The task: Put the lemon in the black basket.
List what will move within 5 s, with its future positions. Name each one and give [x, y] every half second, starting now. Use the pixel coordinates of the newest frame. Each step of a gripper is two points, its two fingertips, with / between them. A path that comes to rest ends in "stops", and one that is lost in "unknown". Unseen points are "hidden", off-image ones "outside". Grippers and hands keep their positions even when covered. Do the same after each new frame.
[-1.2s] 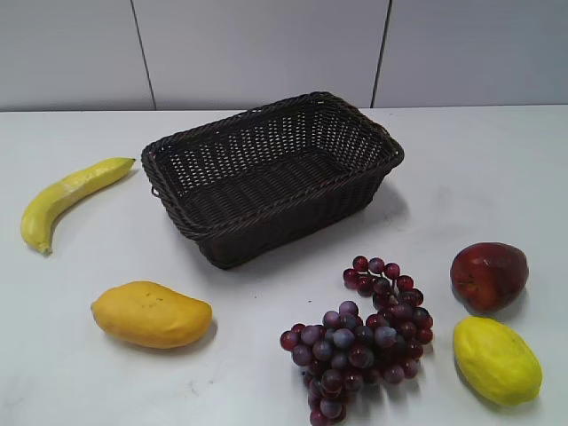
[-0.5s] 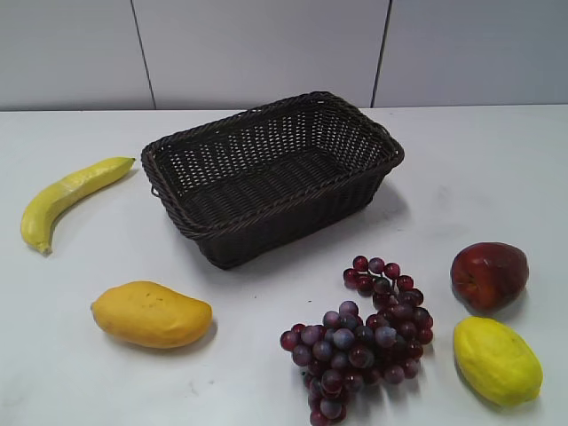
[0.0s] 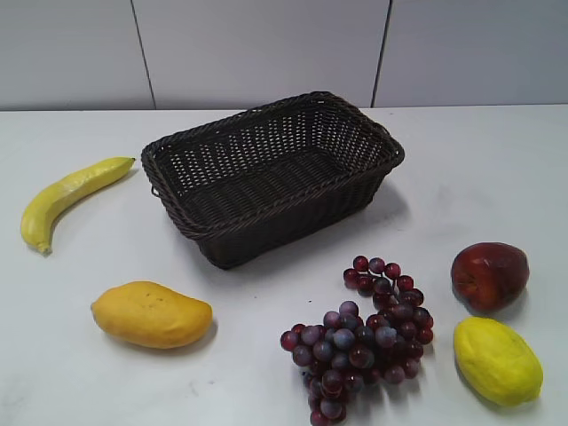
yellow lemon: [497, 361] [497, 361] [497, 361] [493, 356] [425, 283] [341, 192] [277, 128] [272, 149] [267, 170] [264, 187] [264, 187]
robot's right gripper: outside [528, 356]/outside [491, 370]/[531, 339] [470, 388]/[502, 357] [452, 284]/[484, 261] [341, 93]/[373, 76] [253, 166]/[280, 147] [253, 181]/[284, 159] [375, 115]/[412, 97] [513, 110]/[561, 106] outside

